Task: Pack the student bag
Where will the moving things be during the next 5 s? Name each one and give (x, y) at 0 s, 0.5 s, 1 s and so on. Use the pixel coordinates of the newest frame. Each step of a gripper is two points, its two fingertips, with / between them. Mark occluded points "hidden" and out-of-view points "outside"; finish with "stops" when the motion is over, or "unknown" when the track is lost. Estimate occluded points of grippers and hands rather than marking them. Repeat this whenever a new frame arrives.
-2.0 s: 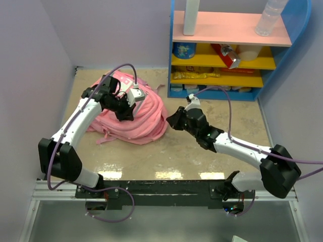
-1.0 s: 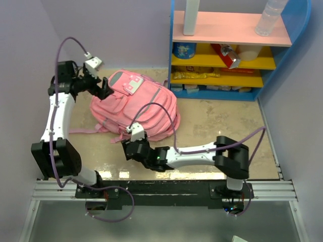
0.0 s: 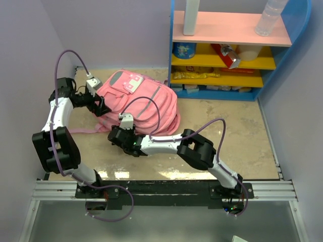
pink backpack: (136, 105) (136, 104) (138, 105) (142, 109) (142, 109) (143, 111) (145, 113) (147, 115) (147, 116) (146, 115) (144, 114)
robot's left gripper: (102, 99)/(111, 109) (101, 100)/(109, 112) (104, 106)/(111, 119) (125, 118)/(127, 134) (123, 117)/(125, 134) (125, 123)/(125, 123) (127, 124)/(128, 125) (129, 127)/(129, 127) (129, 130)/(129, 130) (123, 127)/(123, 128) (129, 126)/(129, 126)
robot's right gripper: (115, 135)/(126, 134) (119, 132)/(122, 132) (125, 135)/(125, 135) (133, 142)/(133, 142) (133, 144)/(133, 144) (135, 143)/(135, 143) (143, 142)/(143, 142) (148, 143)/(149, 143) (153, 143)/(155, 143) (169, 142)/(173, 142) (144, 151)/(155, 146)

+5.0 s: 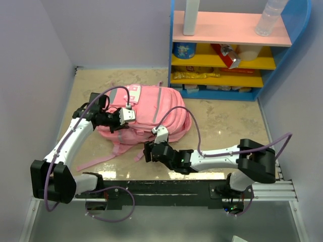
robot's right gripper: (144, 151)/(155, 146) (141, 143)/(148, 141) (144, 139)/(148, 138) (150, 139)/(150, 139) (165, 141)/(165, 141) (151, 143)/(160, 141) (144, 139)/(151, 137) (148, 138)/(151, 138) (158, 140)/(158, 140) (171, 141)/(171, 141) (186, 134)/(186, 134)

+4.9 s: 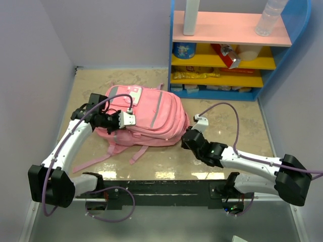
pink backpack: (142, 116) (135, 118) (134, 117) (134, 116) (132, 116) (133, 115) (133, 115) (133, 115) stops
robot's left gripper: (125, 127)/(125, 128) (117, 130)/(117, 130) (118, 125)/(118, 126) (118, 125)/(118, 126) (116, 125)/(116, 126) (112, 121)/(112, 122) (118, 113)/(120, 132) (134, 126)/(132, 144) (135, 136)/(135, 136) (135, 136)/(135, 137) (135, 132)/(135, 137)
robot's right gripper: (182, 137)/(182, 137) (178, 132)/(188, 132) (166, 146)/(178, 142) (164, 140)/(169, 138) (165, 139)/(165, 139) (149, 154)/(149, 154) (143, 158)/(143, 157) (143, 158)/(143, 158) (144, 157)/(144, 157) (157, 151)/(158, 151) (159, 155)/(159, 155)

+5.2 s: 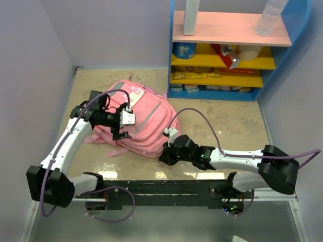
pink backpack: (134, 118) (134, 118) (134, 118) (134, 118) (134, 118) (132, 117) (134, 118) (132, 119) (127, 118) (126, 116) (130, 116)
robot's left gripper: (132, 118)/(132, 137) (144, 145)/(137, 163) (152, 143)/(146, 161) (153, 145)/(152, 149) (150, 148)/(150, 148) (144, 152)/(144, 152) (130, 150)/(130, 150) (115, 149)/(115, 149) (107, 147)/(107, 147) (111, 147)/(111, 147) (148, 125)/(147, 128)
robot's right gripper: (159, 159)/(160, 159) (159, 161)/(159, 161) (159, 160)/(159, 160) (159, 159)/(160, 159) (158, 158)/(158, 158) (163, 158)/(163, 158) (170, 150)/(170, 150) (169, 137)/(169, 137) (166, 125)/(166, 125) (162, 112)/(166, 111) (163, 102)/(178, 101)

